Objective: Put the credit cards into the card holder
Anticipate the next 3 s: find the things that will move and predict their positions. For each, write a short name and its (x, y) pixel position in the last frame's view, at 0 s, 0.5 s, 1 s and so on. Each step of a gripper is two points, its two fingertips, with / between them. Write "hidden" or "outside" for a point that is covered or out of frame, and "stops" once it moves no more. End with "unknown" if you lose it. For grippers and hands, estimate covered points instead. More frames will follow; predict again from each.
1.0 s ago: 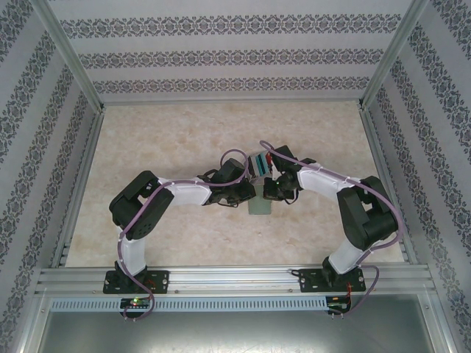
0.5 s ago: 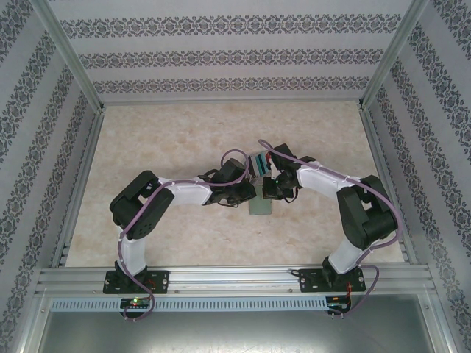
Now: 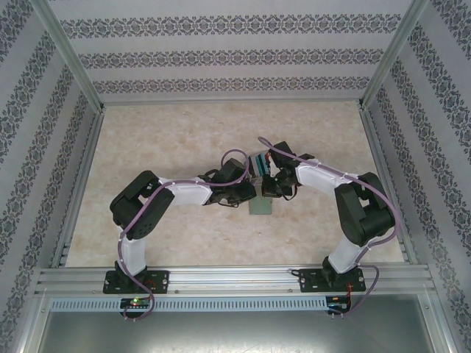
robot's left gripper: (252, 196)/(255, 195) (252, 196)/(255, 195) (252, 196)/(255, 195) (252, 196)/(254, 195) (252, 196)/(254, 195) (195, 163)/(219, 157) (132, 169)/(158, 165)
robot's right gripper: (265, 195)/(265, 195) (264, 196)/(264, 196) (264, 197)/(264, 197) (263, 198)/(263, 198) (264, 197)/(264, 197) (312, 160)/(338, 168) (308, 163)/(333, 165)

